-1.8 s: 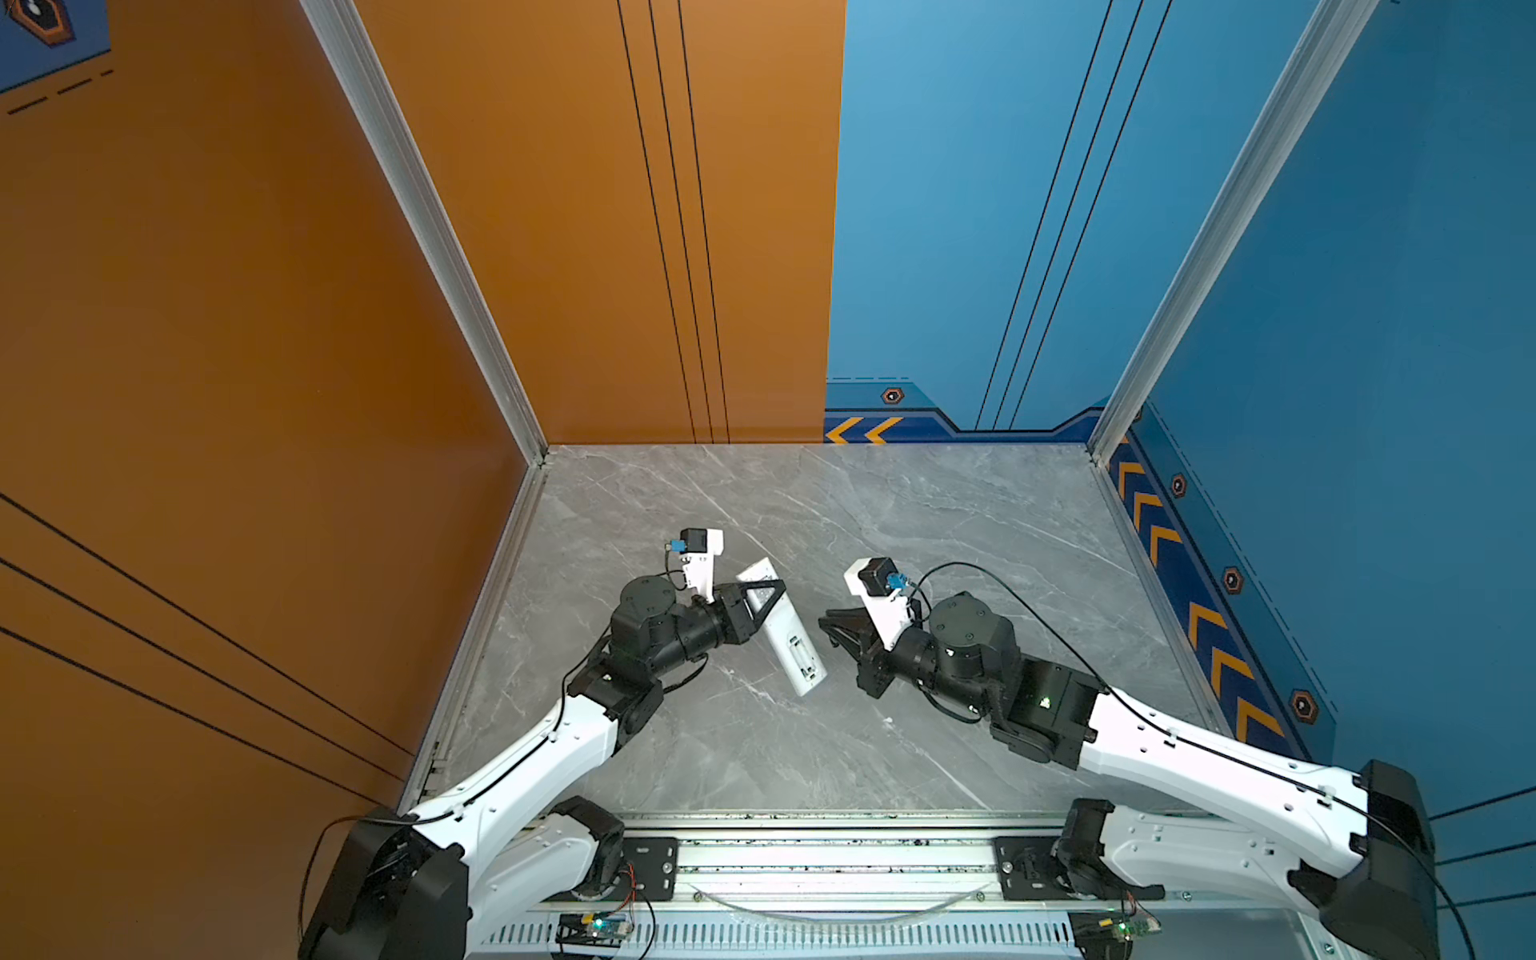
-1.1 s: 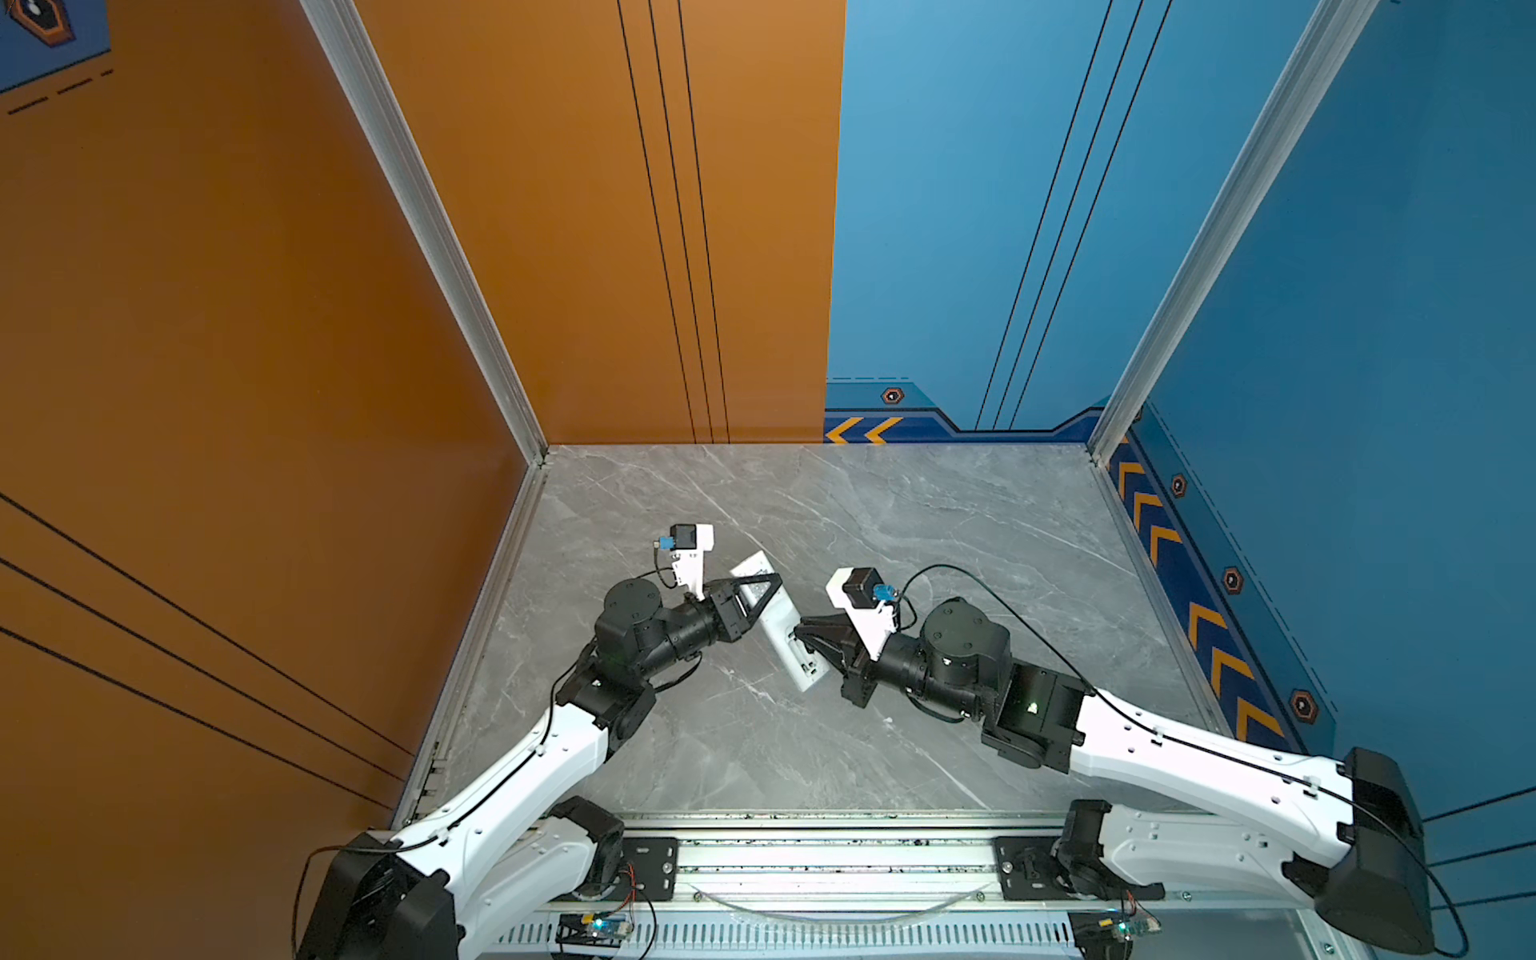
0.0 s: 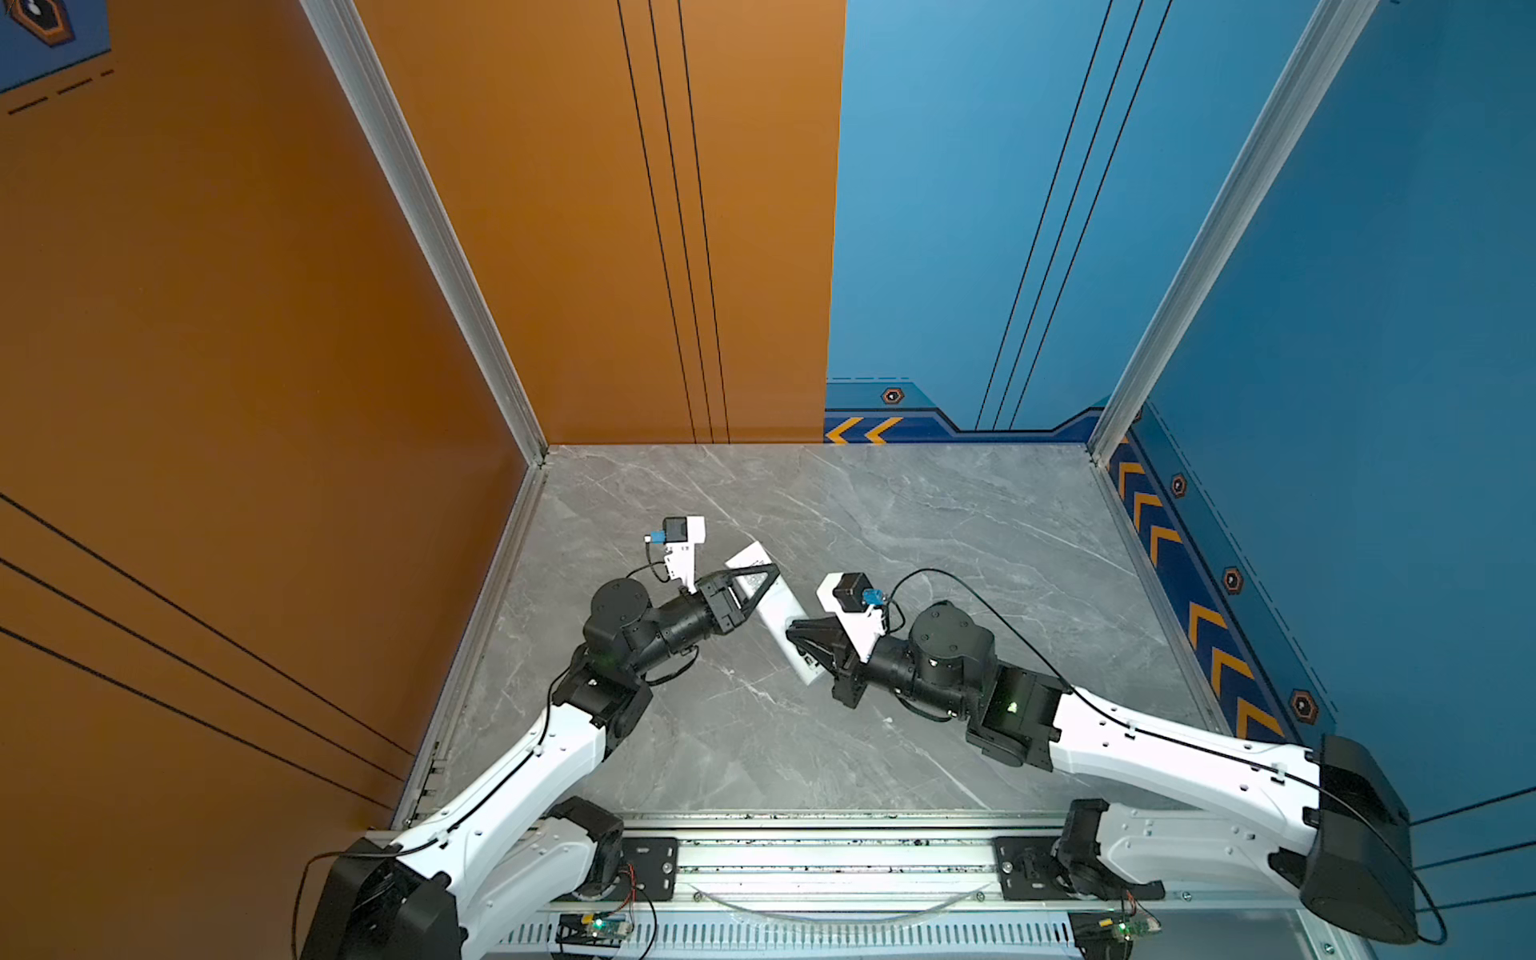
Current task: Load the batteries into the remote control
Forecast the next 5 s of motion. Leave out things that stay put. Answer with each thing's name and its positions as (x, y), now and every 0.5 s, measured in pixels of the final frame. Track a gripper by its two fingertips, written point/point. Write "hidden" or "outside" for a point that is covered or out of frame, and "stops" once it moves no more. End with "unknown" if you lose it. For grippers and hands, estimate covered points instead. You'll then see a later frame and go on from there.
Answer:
white remote control: (775, 612) (775, 612) (775, 612) (774, 612) (773, 611) (772, 610) (772, 611) (771, 612) (774, 620) (779, 634) (785, 648)
small black battery: (790, 636) (792, 634) (792, 634) (792, 634) (791, 634) (790, 635) (791, 637) (792, 640) (793, 651) (793, 667) (794, 684)
robot's left gripper: (771, 570)/(776, 569) (771, 570)/(775, 569) (770, 569)/(774, 568) (770, 569)/(774, 568) (768, 568)/(773, 567) (768, 568)/(773, 567) (767, 567)/(771, 566) (764, 568)/(768, 567) (772, 578)/(776, 577) (781, 587)/(784, 587) (787, 601)/(790, 601)
robot's right gripper: (791, 630)/(793, 627) (793, 629)/(795, 626) (794, 634)/(796, 631) (793, 633)/(795, 630) (790, 638)/(796, 629) (788, 642)/(798, 627) (790, 642)/(802, 625) (796, 648)/(807, 629) (834, 654)/(843, 630) (846, 683)/(852, 648) (835, 692)/(835, 668)

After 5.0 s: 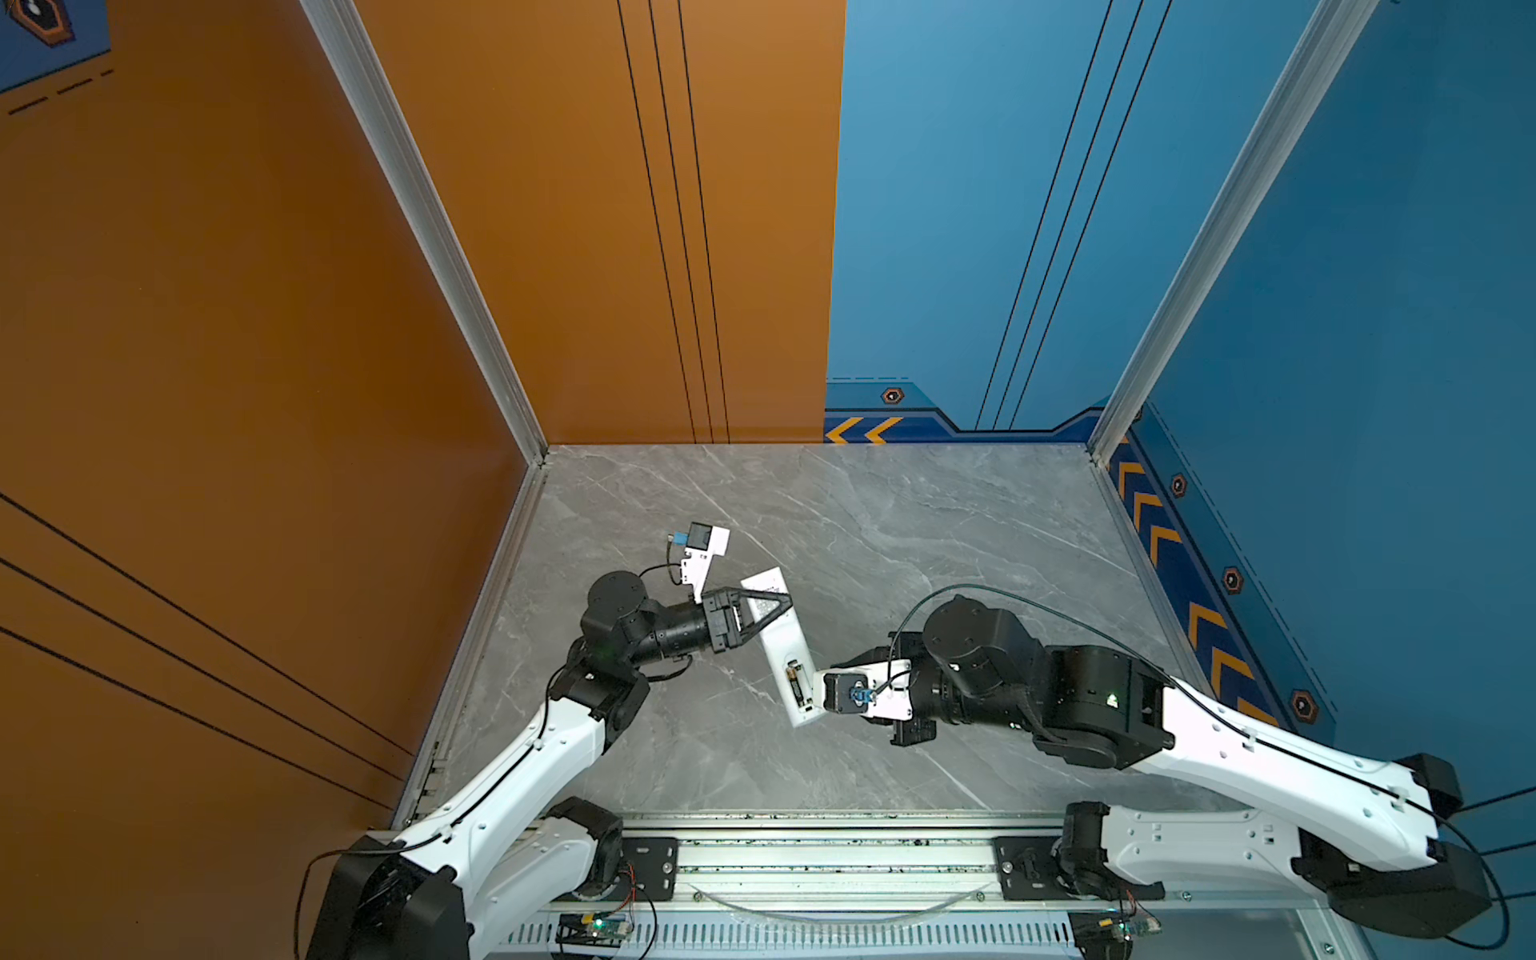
robot's right gripper: (835, 692)/(835, 668) (815, 701)/(812, 673) (803, 697)/(800, 677) (799, 690)/(797, 672) (798, 690)/(796, 673) (800, 692)/(798, 678) (797, 696)/(794, 684) stops

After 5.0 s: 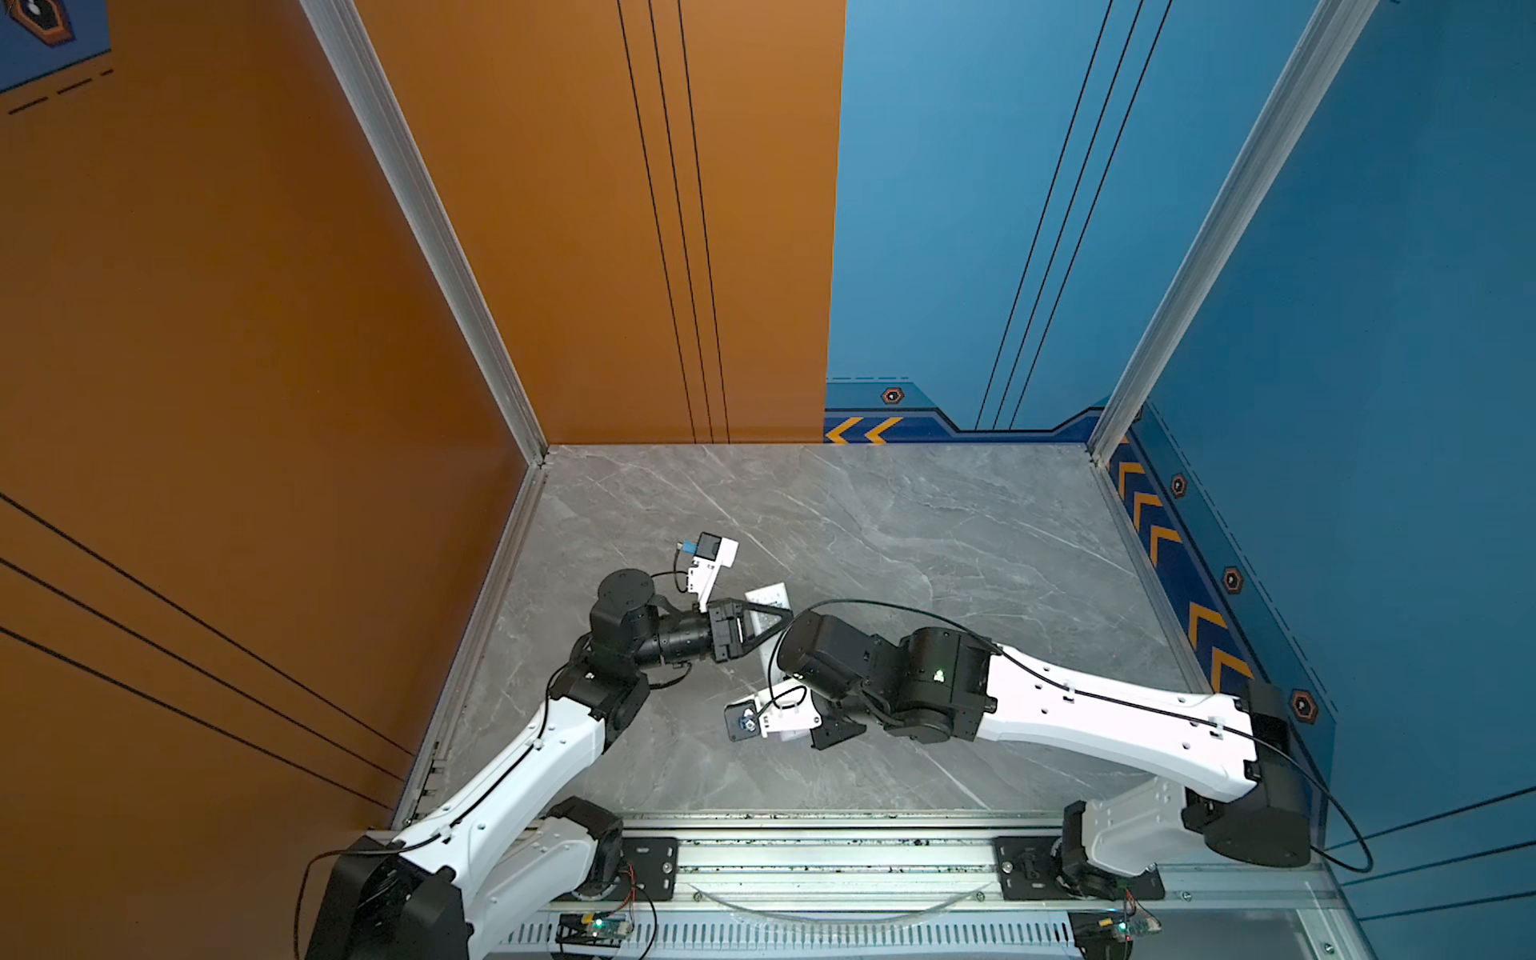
robot's right gripper: (787, 691)/(786, 688) (786, 688)/(786, 686) (785, 691)/(784, 689) (789, 696)/(786, 676) (815, 661)/(820, 629) (837, 652)/(848, 616) (865, 640)/(886, 600) (893, 617)/(924, 588) (895, 624)/(925, 601) (891, 640)/(919, 619) (892, 650)/(915, 632)

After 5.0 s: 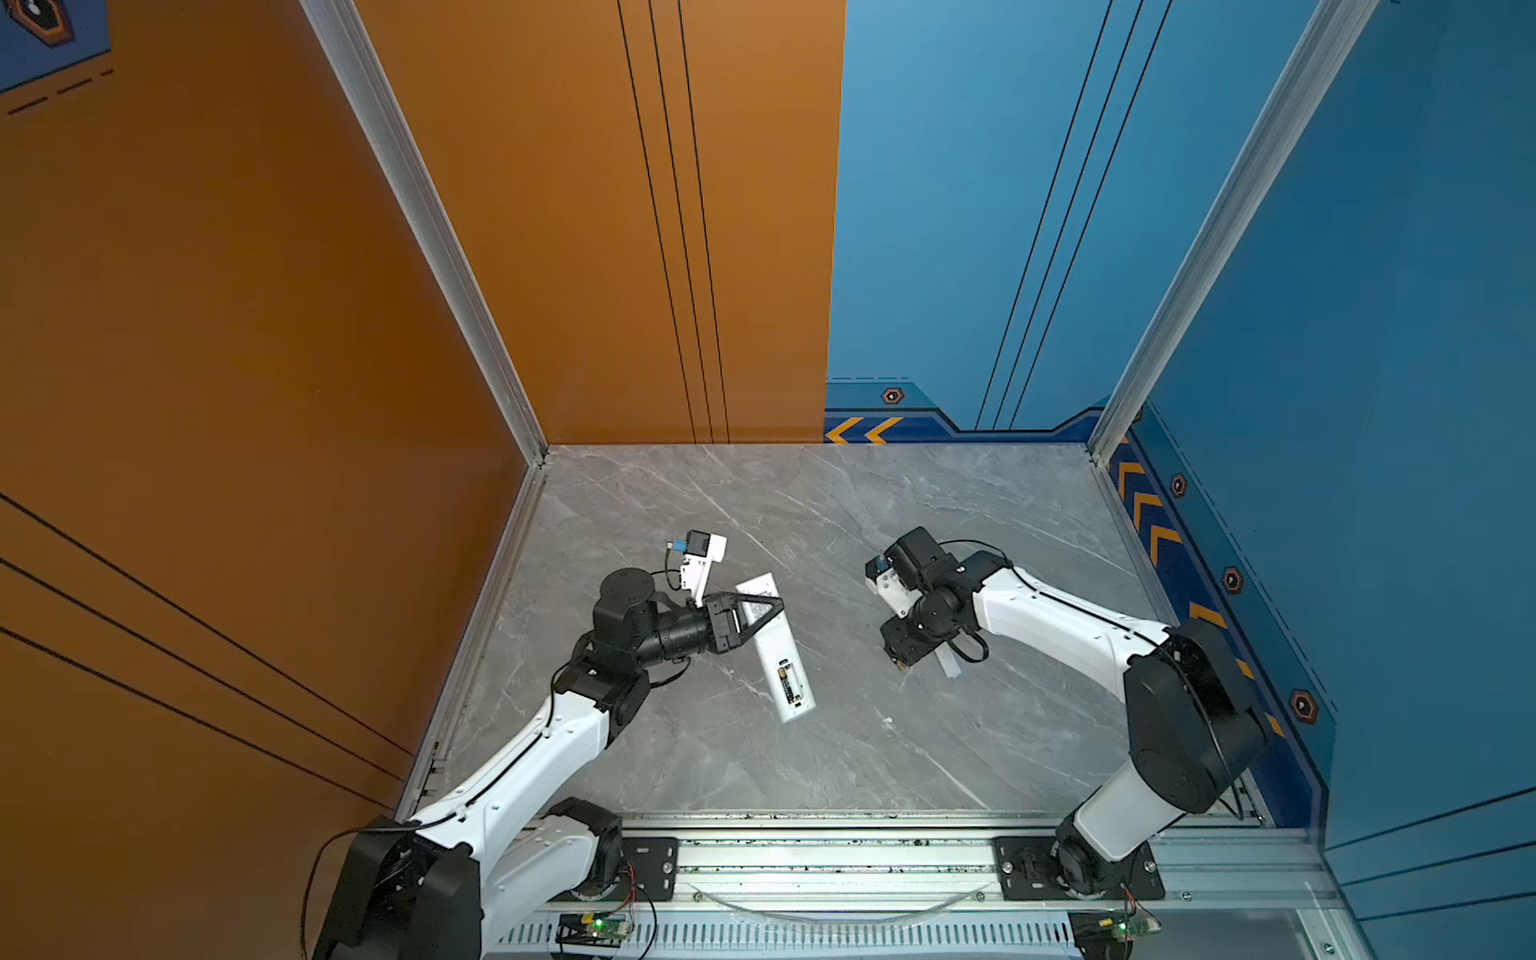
small black battery: (785, 682) (783, 674) (782, 671) (782, 669) (781, 667) (780, 667) (780, 667) (782, 659) stops
robot's right gripper: (892, 651)/(915, 633) (894, 661)/(912, 647) (894, 662)/(908, 651) (894, 664)/(906, 655) (894, 665)/(903, 658) (896, 664)/(901, 660) (897, 663)/(899, 661) (892, 655)/(894, 654) (868, 643)/(870, 642) (842, 643)/(845, 641) (819, 661)/(821, 659)

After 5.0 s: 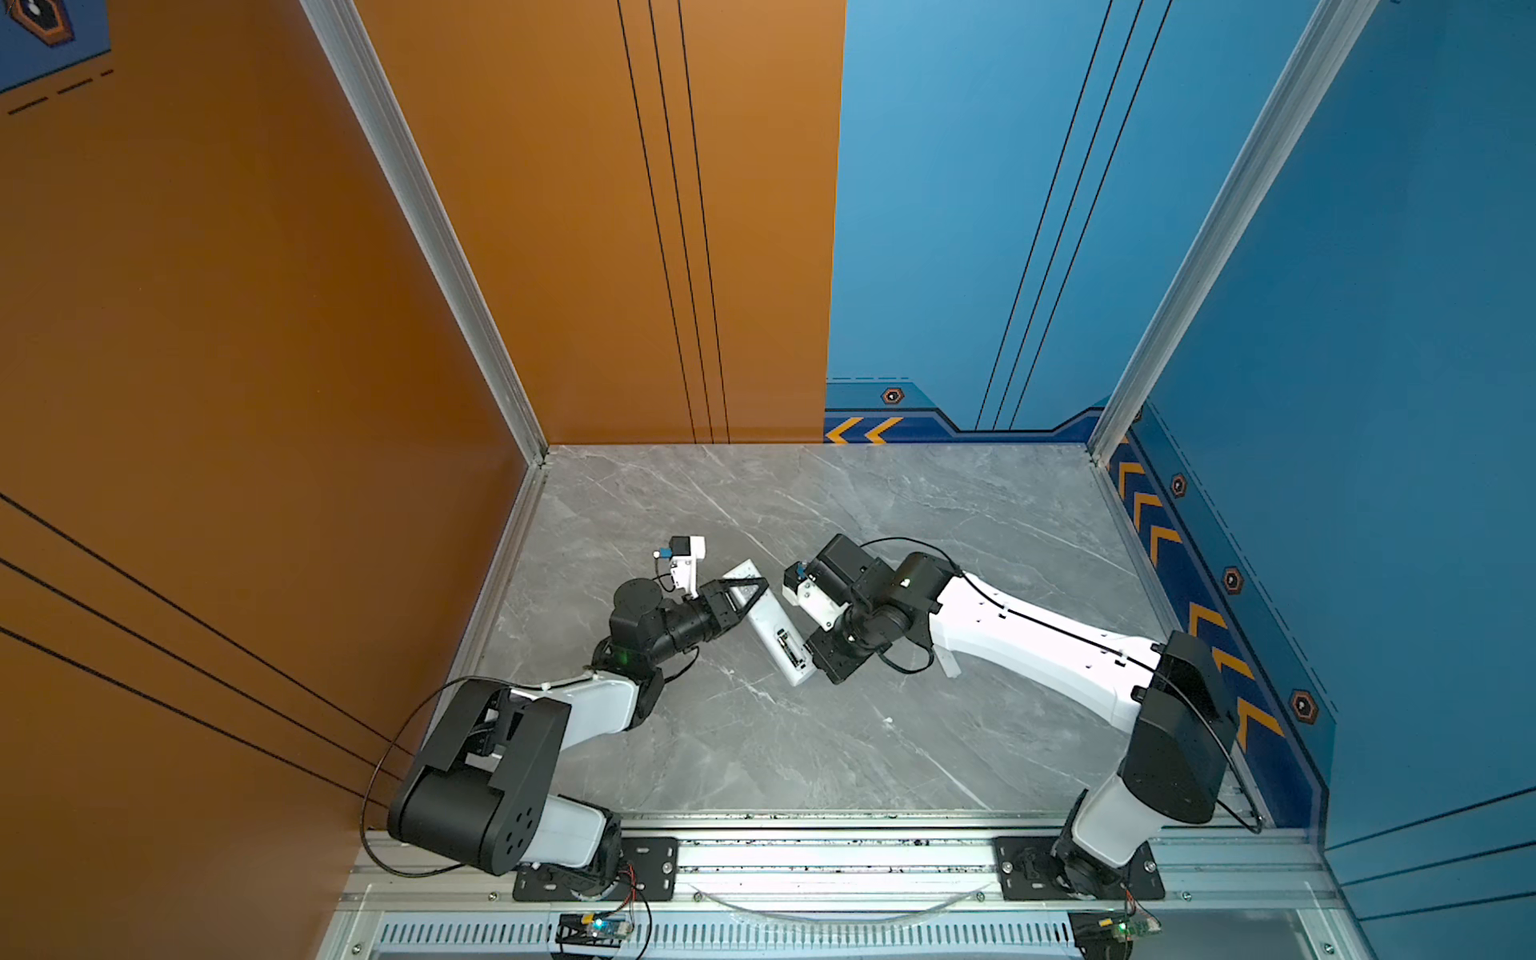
robot's right gripper: (820, 660)/(822, 658) (809, 659)/(811, 657) (804, 660)/(807, 658) (801, 659)/(804, 657) (799, 658)/(801, 656) (796, 660)/(798, 658) (795, 659)/(798, 657) (793, 660)/(798, 656) (791, 662)/(798, 656) (787, 663)/(798, 653) (789, 649)/(806, 632)

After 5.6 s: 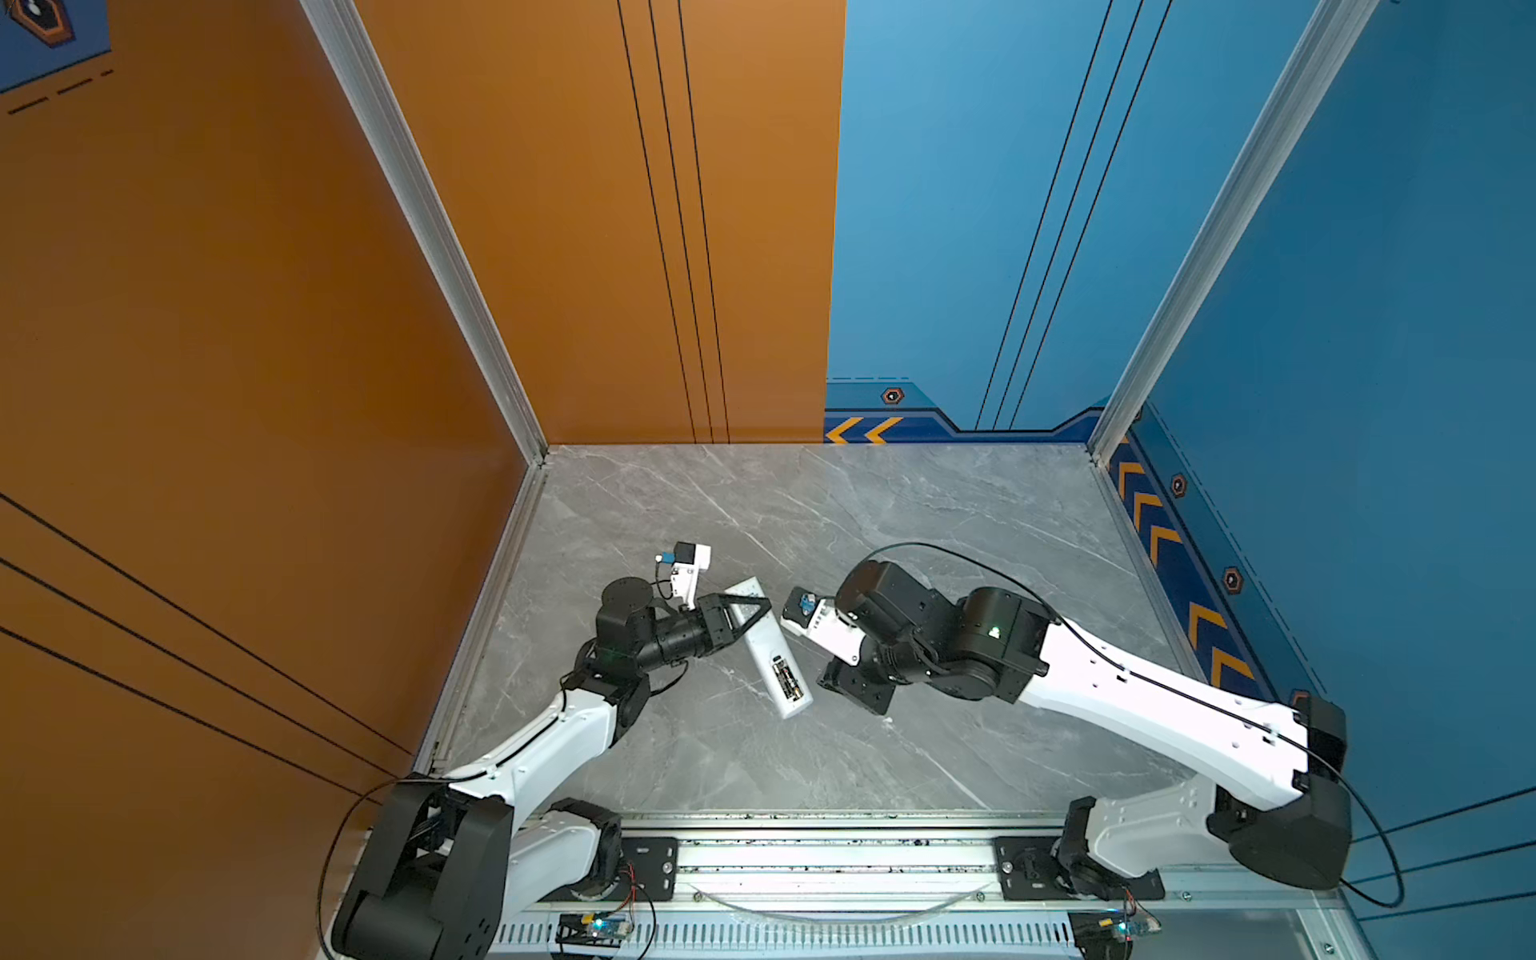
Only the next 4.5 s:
white remote control: (768, 648) (778, 667) stops
robot's left gripper: (765, 607)/(768, 604) (781, 625)/(784, 623) (789, 633)/(793, 631) stops
robot's right gripper: (822, 679)/(836, 648) (827, 731)/(829, 696) (812, 744)/(809, 715) (808, 737)/(804, 715) (805, 737)/(801, 716) (804, 735)/(801, 718) (804, 729)/(802, 717) (804, 726)/(802, 716) (803, 723)/(802, 716) (800, 714)/(799, 710)

